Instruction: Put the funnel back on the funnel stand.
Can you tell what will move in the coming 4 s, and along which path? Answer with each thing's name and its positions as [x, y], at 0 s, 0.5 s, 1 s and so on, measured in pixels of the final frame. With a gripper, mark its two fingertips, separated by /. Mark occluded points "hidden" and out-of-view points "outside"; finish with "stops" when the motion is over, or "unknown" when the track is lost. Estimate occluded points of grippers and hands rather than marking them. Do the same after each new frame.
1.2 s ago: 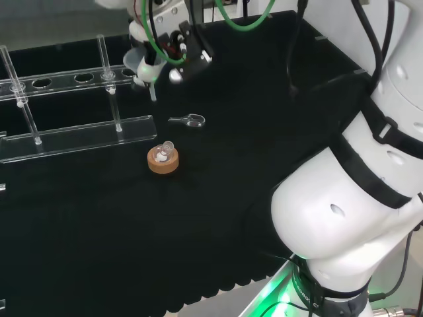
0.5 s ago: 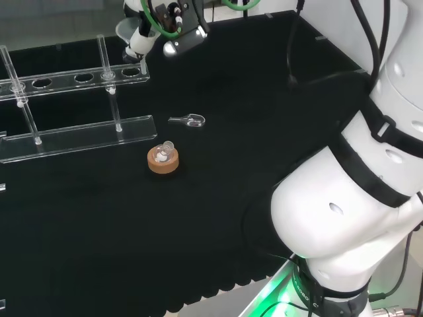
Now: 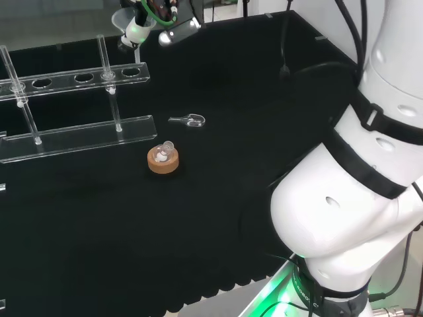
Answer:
translucent plastic funnel: [132, 28] [130, 30] [129, 33] [129, 39] [128, 44] [130, 54] [130, 65] stops
robot gripper: [123, 48]/[124, 23] [122, 49]/[123, 24] [121, 52]/[122, 27] [120, 56]/[121, 32] [120, 61]/[120, 37] [118, 67]/[119, 37] [112, 72]/[115, 33] [113, 68]/[116, 26] [122, 58]/[126, 12]

